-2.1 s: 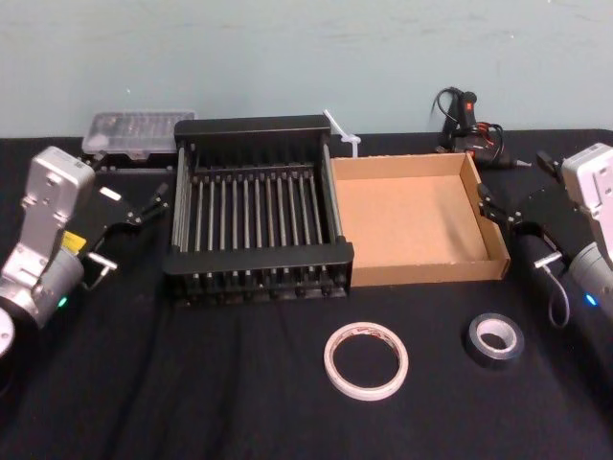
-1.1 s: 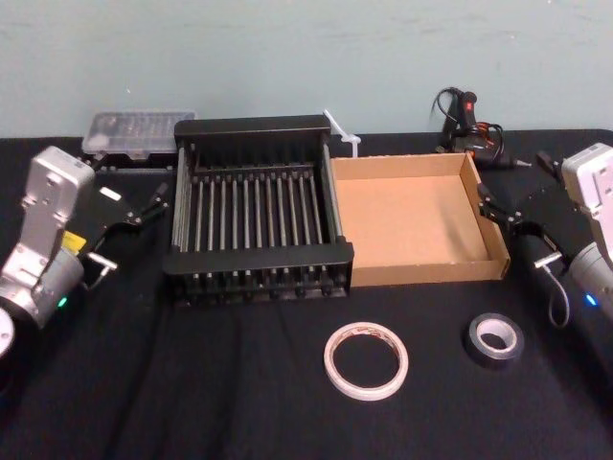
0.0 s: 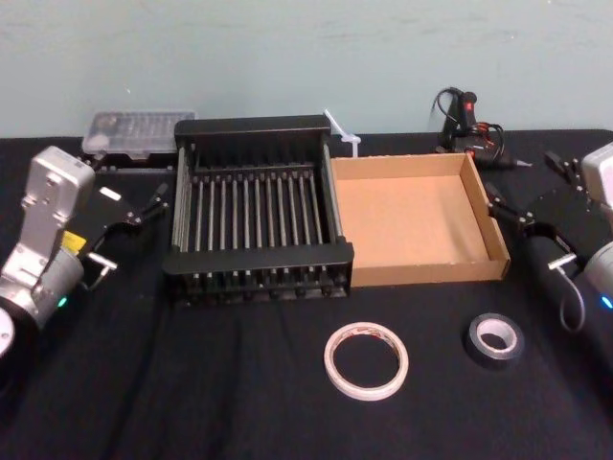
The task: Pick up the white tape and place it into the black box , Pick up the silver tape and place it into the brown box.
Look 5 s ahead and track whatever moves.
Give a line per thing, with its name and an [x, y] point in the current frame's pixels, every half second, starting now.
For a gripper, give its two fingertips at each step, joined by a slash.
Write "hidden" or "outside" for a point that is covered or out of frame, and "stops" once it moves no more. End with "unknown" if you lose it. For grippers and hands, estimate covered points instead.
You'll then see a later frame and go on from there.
robot's right gripper: [498, 186]/[554, 160] [517, 203]/[575, 176] [531, 248]/[587, 218] [525, 301]/[577, 271] [516, 325]/[564, 295] [507, 330]/[555, 304] [502, 331]/[549, 305] [497, 333]/[544, 308] [495, 333]/[541, 309] [495, 333]/[541, 309] [499, 330]/[536, 310]

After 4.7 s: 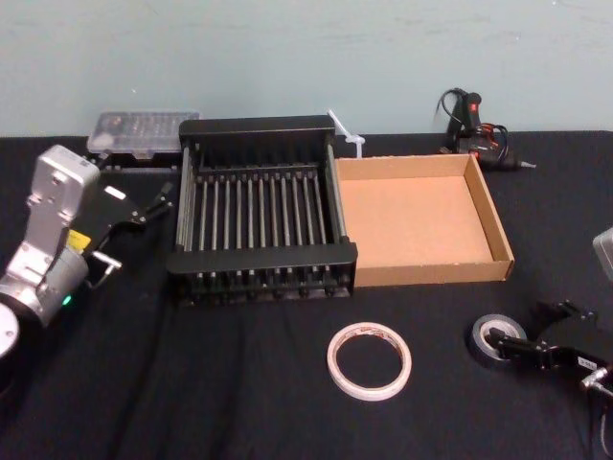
silver tape roll: [495, 340] [498, 338] [499, 335] [498, 332] [496, 321] [487, 280] [478, 239] [458, 223] [452, 220] [451, 234] [451, 241]
robot's right gripper: [495, 333]/[541, 308] [503, 328]/[532, 312] [516, 323]/[524, 319] [516, 323]/[524, 319] [514, 310]/[522, 305] [515, 265]/[523, 261] [500, 223]/[509, 220] [477, 211]/[485, 208] [465, 207]/[473, 204] [464, 207]/[475, 203] [453, 210]/[484, 199]

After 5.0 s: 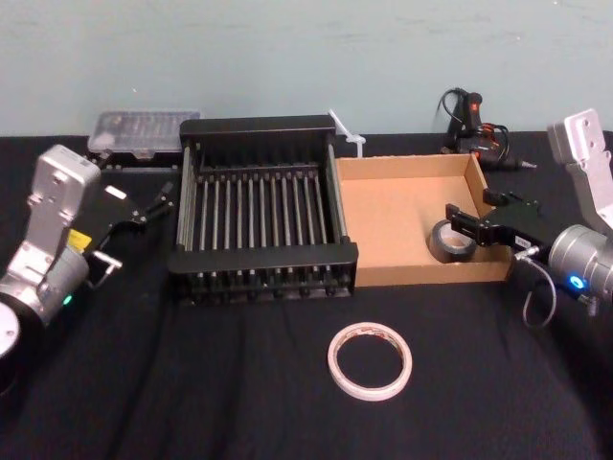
robot's right gripper: [453, 210]/[484, 199] [446, 213]/[492, 197] [446, 215]/[493, 197] [432, 256]/[475, 230] [406, 302]/[445, 270] [392, 333]/[427, 295] [386, 346]/[420, 306] [379, 353]/[412, 313] [373, 351]/[407, 312] stops

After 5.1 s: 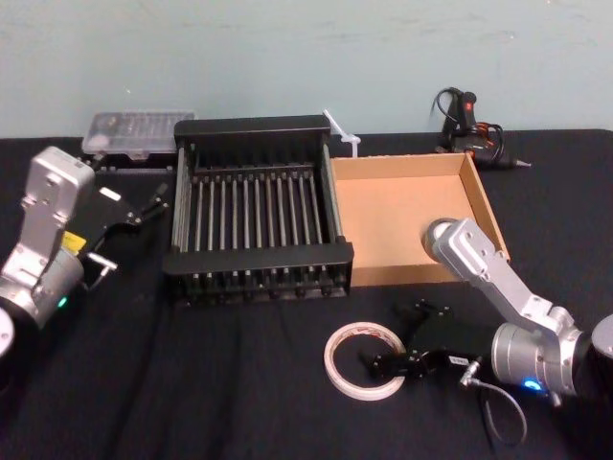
white tape roll: [367, 361] [367, 361] [367, 361] [368, 362] [373, 365] [375, 367] [375, 365] [383, 343] [411, 300] [428, 255] [409, 220]
robot's right gripper: [372, 354]/[405, 314] [371, 355]/[405, 316] [372, 354]/[405, 315] [373, 352]/[403, 317] [380, 343]/[396, 325] [389, 337]/[393, 332] [389, 337]/[393, 332] [395, 317]/[399, 313] [427, 276]/[432, 272] [451, 234]/[457, 230] [436, 198]/[441, 195]

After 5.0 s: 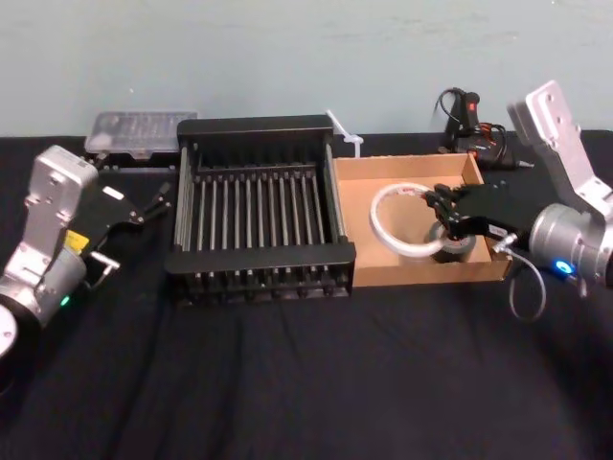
white tape roll: [409, 220] [375, 207] [342, 199] [318, 199] [301, 198] [294, 197] [295, 231] [295, 243] stops
robot's right gripper: [436, 198]/[441, 195] [404, 180]/[409, 177] [369, 176]/[374, 172] [343, 175]/[347, 172] [325, 173]/[329, 169] [317, 173]/[322, 170] [315, 174]/[323, 168] [304, 180]/[330, 160] [301, 183]/[341, 152] [357, 142]/[405, 112] [416, 158]/[471, 132]

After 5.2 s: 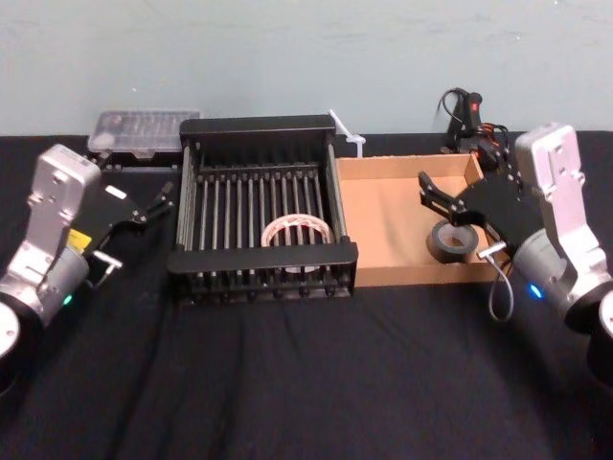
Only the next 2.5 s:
robot's right gripper: [427, 177]/[482, 152] [438, 186]/[494, 164] stops

